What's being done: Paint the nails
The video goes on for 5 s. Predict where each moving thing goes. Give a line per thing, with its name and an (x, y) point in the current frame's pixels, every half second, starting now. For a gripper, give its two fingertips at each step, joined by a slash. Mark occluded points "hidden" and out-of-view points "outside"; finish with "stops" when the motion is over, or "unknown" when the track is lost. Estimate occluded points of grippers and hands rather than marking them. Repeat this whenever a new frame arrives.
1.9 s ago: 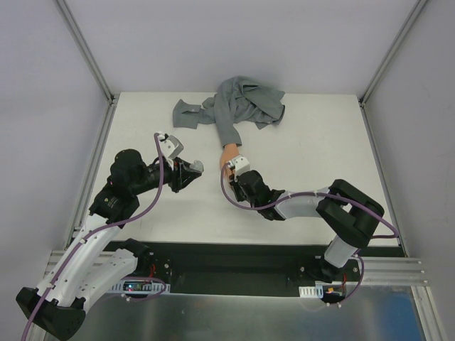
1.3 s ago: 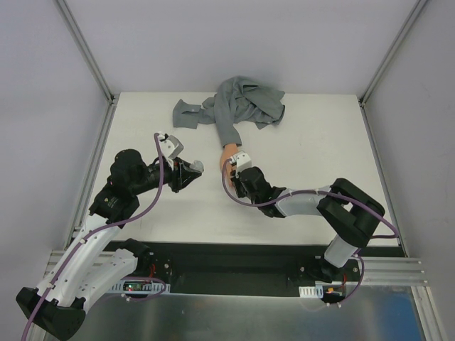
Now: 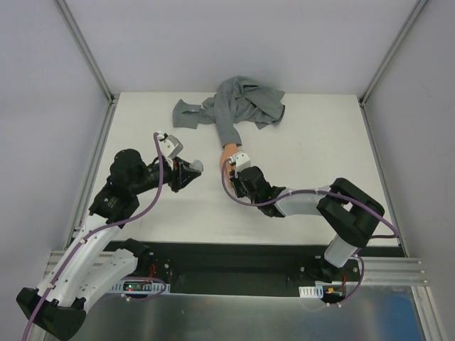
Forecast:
clear nail polish bottle: (197, 166) (197, 166) (197, 166) (197, 166) (197, 166) (197, 166) (199, 172) (210, 193) (215, 207) (214, 212) (214, 211)
nail polish brush cap: (235, 185) (234, 187) (233, 188) (233, 187) (234, 185) (234, 186) (235, 188) (240, 189) (231, 196) (215, 204) (215, 201)
robot's left gripper: (197, 167)/(200, 169) (197, 167)/(200, 170) (197, 167)/(200, 170) (197, 167)/(200, 170) (197, 167)/(200, 170) (197, 167)/(199, 170) (198, 167)/(200, 170) (211, 182)/(212, 186) (219, 210)/(218, 214) stops
robot's right gripper: (232, 182)/(235, 181) (232, 185)/(234, 184) (231, 186)/(233, 185) (232, 184)/(234, 183) (232, 181)/(234, 180) (232, 181)/(234, 180) (233, 184)/(235, 183) (242, 169)/(245, 168) (229, 198)/(231, 196) (212, 201)/(214, 199) (212, 198)/(215, 195)

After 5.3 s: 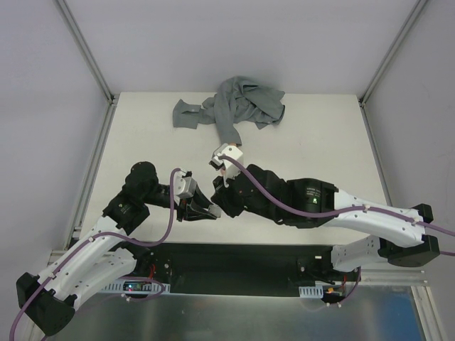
clear nail polish bottle: (214, 210) (214, 211) (214, 211) (214, 211) (214, 212) (213, 210) (213, 212) (212, 215) (212, 217) (214, 216) (210, 200)
nail polish brush cap: (215, 200) (213, 200) (213, 201) (213, 202) (213, 205) hidden (214, 207) (213, 209) (212, 211) (213, 209) hidden
robot's left gripper: (218, 210)/(218, 214) (218, 210)/(218, 214) (218, 211)/(217, 215) (218, 211)/(217, 215) (218, 210)/(217, 214) (217, 209)/(217, 213) (218, 210)/(217, 214) (217, 218)/(216, 222) (217, 219)/(216, 223) (217, 215)/(217, 219) (214, 195)/(215, 199)
robot's right gripper: (212, 197)/(215, 194) (210, 198)/(212, 195) (211, 199)/(214, 196) (211, 200)/(214, 197) (211, 204)/(214, 201) (209, 205)/(215, 201) (210, 219)/(222, 196) (217, 222)/(218, 206) (210, 221)/(210, 207) (209, 209)/(209, 209) (210, 187)/(211, 186)

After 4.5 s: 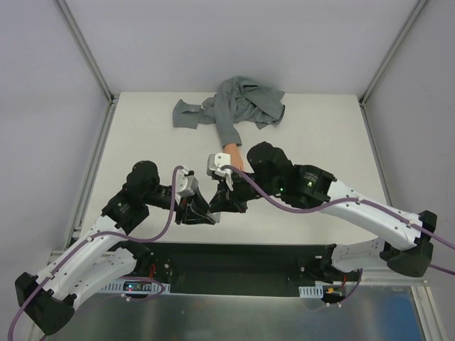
clear nail polish bottle: (214, 216) (210, 198) (214, 209) (214, 213) (213, 214) (214, 210) (213, 198) (214, 201) (218, 211) stops
robot's left gripper: (217, 213)/(217, 217) (214, 195)/(215, 198) (219, 204)/(219, 208) (218, 213)/(217, 217) (218, 215)/(216, 220) (218, 209)/(217, 213) (215, 196)/(216, 200) (219, 200)/(220, 204) (221, 210)/(220, 214) stops
robot's right gripper: (209, 208)/(209, 208) (211, 187)/(212, 186) (204, 200)/(219, 186) (214, 218)/(219, 196) (208, 221)/(208, 207) (207, 207)/(207, 204) (209, 190)/(212, 189) (212, 199)/(229, 180) (215, 201)/(223, 182) (214, 207)/(216, 192) (214, 206)/(214, 203)

